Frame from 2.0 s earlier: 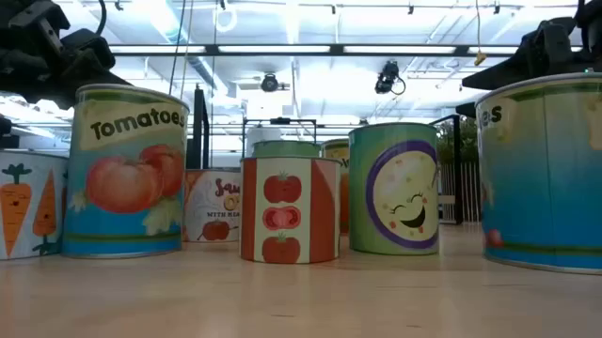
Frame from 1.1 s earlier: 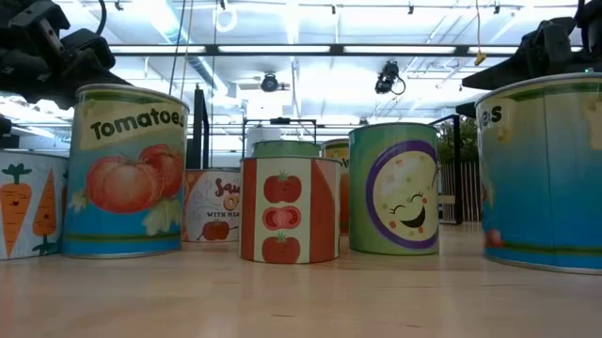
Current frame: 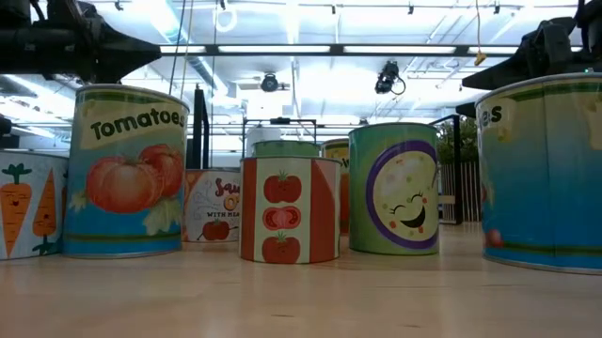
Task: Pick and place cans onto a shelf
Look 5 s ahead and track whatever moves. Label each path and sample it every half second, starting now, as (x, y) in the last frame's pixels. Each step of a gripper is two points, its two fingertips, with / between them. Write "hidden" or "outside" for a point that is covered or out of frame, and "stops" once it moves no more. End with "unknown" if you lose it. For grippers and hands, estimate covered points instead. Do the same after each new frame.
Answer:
orange and yellow fruit can: (345, 186) (345, 186) (345, 186) (345, 186) (345, 186) (345, 186) (345, 186) (345, 186) (344, 186) (350, 147) (356, 131)
robot's left gripper: (160, 51)/(159, 47) (153, 18)/(151, 13) (155, 23)/(153, 18) (172, 30)/(171, 25) (177, 35)/(176, 30) (176, 28)/(174, 21) (181, 45)/(174, 13) (178, 25)/outside (178, 24)/outside (178, 27)/outside (178, 33)/(178, 5)
robot's right gripper: (459, 87)/(454, 111) (464, 40)/(467, 76) (472, 23)/(462, 69) outside/(440, 45) (394, 51)/(392, 85) (402, 109)/(384, 124) (408, 154)/(377, 161) (362, 153)/(340, 154) (354, 171)/(333, 170) (350, 114)/(334, 124) (360, 121)/(344, 124)

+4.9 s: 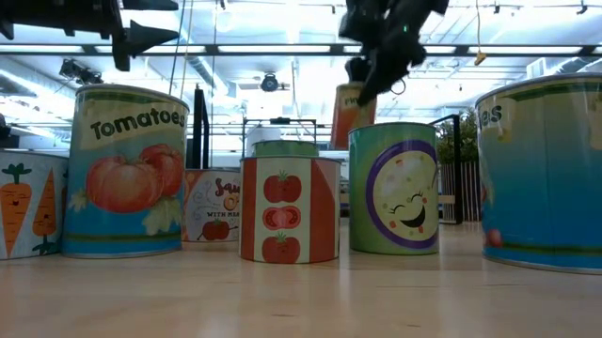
tall blue and yellow can: (555, 173) (555, 173) (555, 173) (555, 173) (555, 173) (555, 173) (555, 173) (555, 173) (544, 173) (532, 174) (522, 149)
robot's left gripper: (178, 32)/(178, 4) (178, 37)/(178, 10) (177, 39)/(179, 13) (178, 39)/(179, 12) (177, 44)/(179, 17) (178, 47)/(179, 20) (178, 49)/(179, 20) stops
robot's right gripper: (358, 106)/(343, 110) (368, 147)/(356, 146) (378, 152)/(365, 149) (376, 152)/(367, 146) (347, 89)/(342, 99) (432, 62)/(407, 96) outside/(553, 93) outside/(590, 157) outside/(499, 166) (565, 128)/(456, 150) (502, 111)/(447, 143)

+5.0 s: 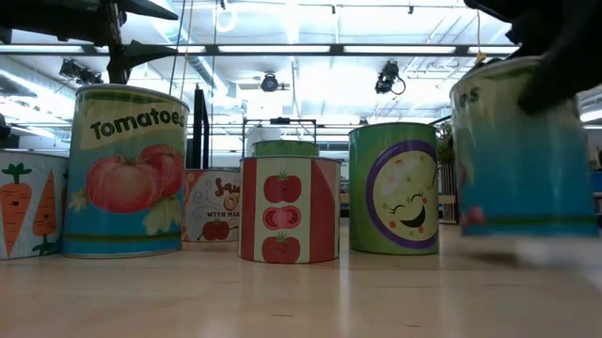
tall blue and yellow can: (522, 149) (403, 139) hidden hidden hidden hidden hidden hidden hidden hidden hidden
robot's left gripper: (178, 49)/(177, 16) (178, 49)/(177, 16) (178, 48)/(177, 16) (178, 48)/(177, 16) (178, 48)/(177, 16) (178, 48)/(177, 16) (178, 38)/(170, 3) (177, 41)/(170, 6) (176, 45)/(169, 10) (175, 49)/(169, 14) (172, 24)/outside
robot's right gripper: (502, 111)/(447, 143) (375, 120)/(385, 122) (344, 149)/(369, 150) (347, 151)/(373, 150) (363, 148)/(382, 138) (359, 132)/(378, 123) (317, 74)/(331, 88) (302, 61)/(312, 83) (350, 71)/(342, 99) (408, 66)/(391, 96) (399, 64)/(385, 95)

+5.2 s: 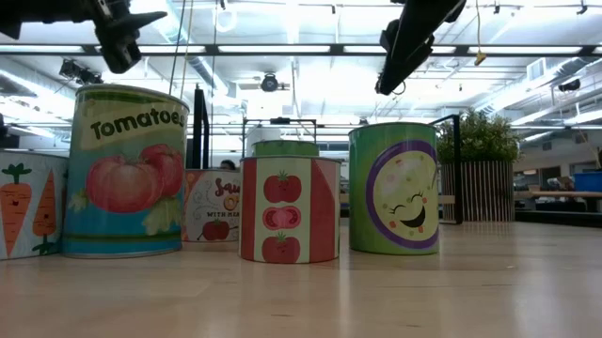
tall blue Tomatoes can: (127, 171) (127, 171) (128, 171) (134, 172) (143, 171) (191, 169) (263, 162) (329, 156) (362, 155) (411, 155) (410, 127)
short red-striped diced tomatoes can: (290, 210) (290, 210) (290, 210) (290, 210) (290, 210) (299, 210) (336, 210) hidden hidden (336, 210) (335, 210)
robot's left gripper: (164, 13)/outside (88, 63)/outside (102, 126)/(68, 87) (119, 157)/(103, 136) (123, 156)/(110, 134) (160, 157)/(153, 123) (242, 144)/(248, 107) (265, 90)/(273, 47) (234, 98)/(230, 39) (286, 127)/(303, 64) (311, 121)/(339, 64)
robot's right gripper: (396, 63)/(384, 94) (355, 12)/(344, 51) outside/(325, 34) outside/(324, 19) outside/(324, 18) outside/(325, 12) outside outside outside/(387, 61) (496, 40)/(396, 109) (467, 56)/(378, 116)

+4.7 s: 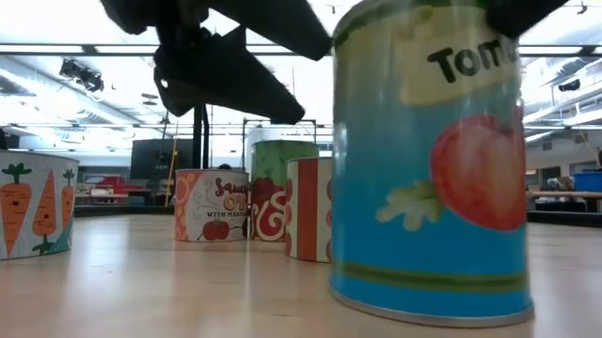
tall blue Tomatoes can: (430, 156) (396, 108) (362, 59) (335, 32) (336, 86) (336, 141) (337, 165) stops
robot's left gripper: (301, 118)/(326, 55) (316, 123)/(345, 70) (298, 12)/outside outside (268, 26)/(269, 18) (265, 38)/(269, 34) (264, 50)/(268, 47) (264, 52)/(268, 48) (261, 56)/(262, 51) (226, 73)/(225, 64) (163, 55)/(156, 41)
robot's right gripper: (492, 40)/(392, 110) (465, 61)/(379, 119) outside/(383, 54) outside/(326, 30) (325, 69)/(325, 83) (329, 123)/(329, 129) (333, 153)/(334, 155) (339, 158)/(340, 160) (329, 125)/(332, 127) (314, 96)/(314, 105) (352, 80)/(349, 99)

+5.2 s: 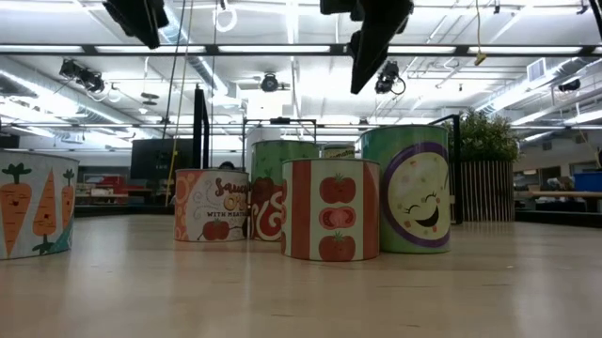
short red-striped diced tomatoes can: (331, 209) (331, 209) (331, 209) (331, 206) (324, 195) (298, 200) (279, 208) (279, 208) (280, 208) (281, 208) (296, 179)
green can with smiling face: (405, 189) (405, 189) (405, 189) (405, 189) (409, 189) (430, 189) (436, 189) stops
robot's left gripper: (158, 48)/(151, 34) (141, 15)/outside outside outside outside outside outside outside stops
robot's right gripper: (362, 69)/(354, 92) outside/(371, 26) outside/(295, 4) (320, 113)/(282, 139) (347, 165)/(296, 168) (415, 178)/(354, 177) (348, 145)/(320, 153) (315, 144)/(327, 158) (298, 187)/(317, 196) (256, 176)/(287, 188) (276, 201)/(288, 205)

